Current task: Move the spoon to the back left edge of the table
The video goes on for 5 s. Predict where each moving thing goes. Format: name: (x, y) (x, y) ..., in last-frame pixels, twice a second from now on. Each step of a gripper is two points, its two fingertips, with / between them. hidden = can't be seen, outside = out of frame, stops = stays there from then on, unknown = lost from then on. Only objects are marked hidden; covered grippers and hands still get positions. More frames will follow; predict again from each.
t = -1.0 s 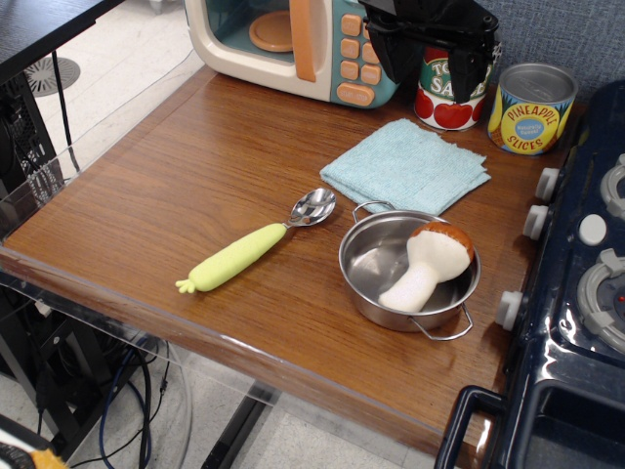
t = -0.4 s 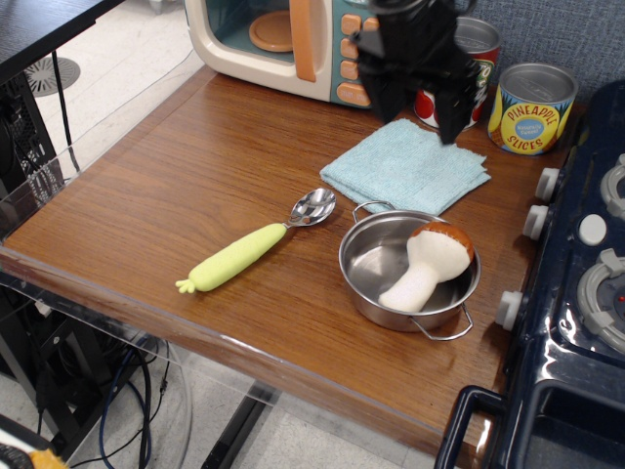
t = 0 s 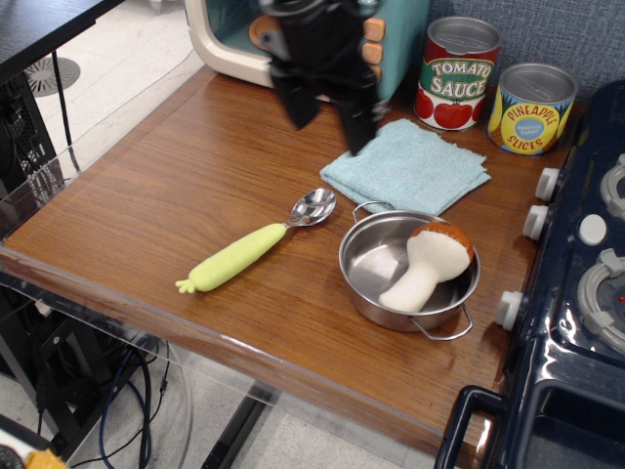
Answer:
spoon with light green handle: (254, 243) (254, 243) (254, 243) (254, 243) (253, 243) (236, 203) (211, 143) (186, 126) (173, 144) stops
black robot gripper: (301, 127)/(357, 153) (228, 173)/(271, 213) (213, 230)/(257, 269) (231, 244)/(262, 274) (233, 246)/(256, 268) (217, 209)/(242, 226) (190, 150)/(220, 163) (166, 133)/(196, 143) (154, 149)/(184, 156) (145, 147)/(191, 159) (149, 152)/(202, 166)

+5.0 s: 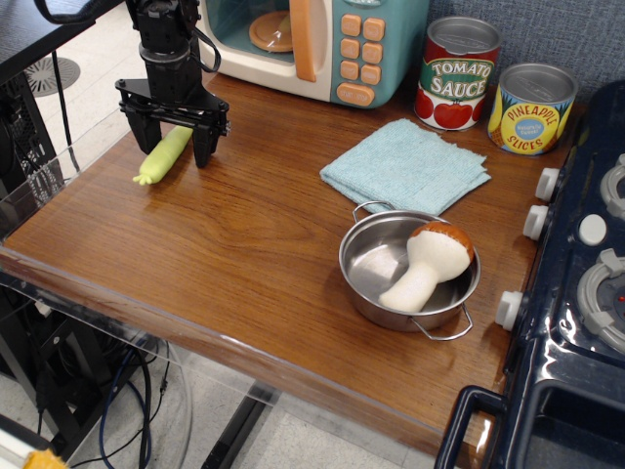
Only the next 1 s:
black robot gripper: (149, 152)/(202, 166) (144, 119)/(205, 132) (141, 85)/(206, 99)

